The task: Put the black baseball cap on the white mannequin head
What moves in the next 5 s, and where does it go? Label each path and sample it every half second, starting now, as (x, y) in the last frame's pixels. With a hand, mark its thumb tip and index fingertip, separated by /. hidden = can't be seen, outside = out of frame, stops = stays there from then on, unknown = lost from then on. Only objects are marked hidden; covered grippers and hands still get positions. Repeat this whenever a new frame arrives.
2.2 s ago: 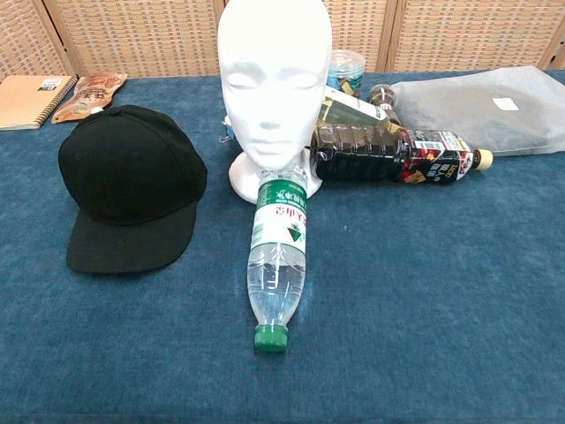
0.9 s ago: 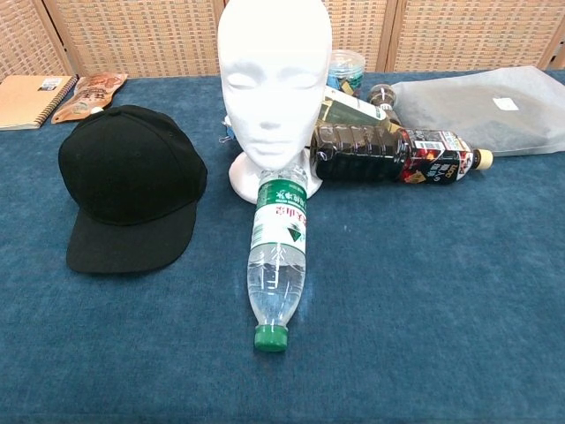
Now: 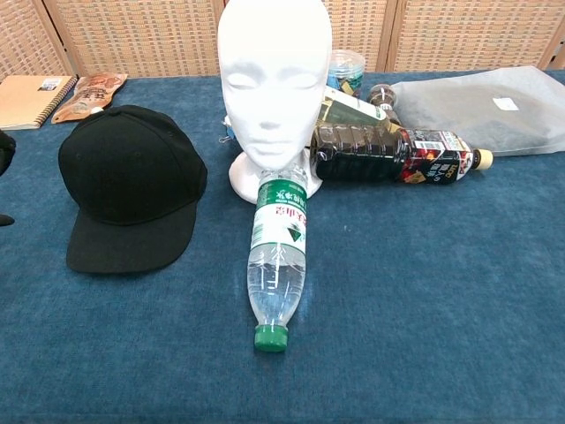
black baseball cap: (132, 189) (132, 189) (132, 189) (132, 189) (134, 175) (145, 131) (153, 113) (159, 111) (160, 109) (142, 93) (135, 26)
five-fingered robot hand: (13, 221)/(0, 179) (72, 265)/(51, 234) (107, 282)/(89, 254) (117, 279)/(97, 255) (124, 258)/(107, 238) (126, 188)/(103, 165) (122, 144)/(103, 121) (130, 143)/(123, 123) (134, 134)/(137, 120) (117, 84)/(118, 66) outside

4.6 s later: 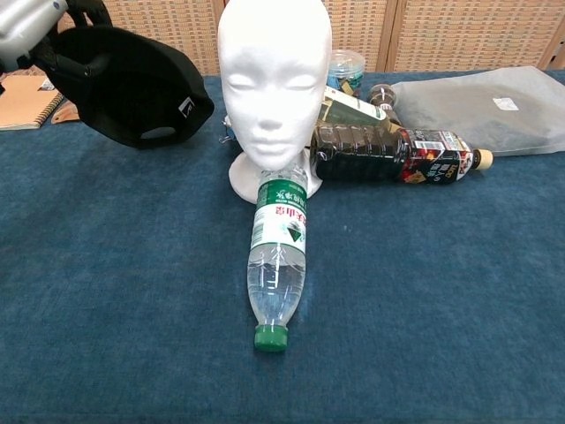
black baseball cap: (131, 85) (137, 4) (186, 2) (241, 0) (260, 0) (259, 0) (256, 3) (253, 21) (252, 32) stops
five-fingered robot hand: (107, 60)/(109, 41) outside outside outside outside (208, 4)/(203, 0) (201, 16)/(196, 0) (193, 45)/(196, 1) (175, 74)/(196, 2) (75, 98)/(98, 30) outside

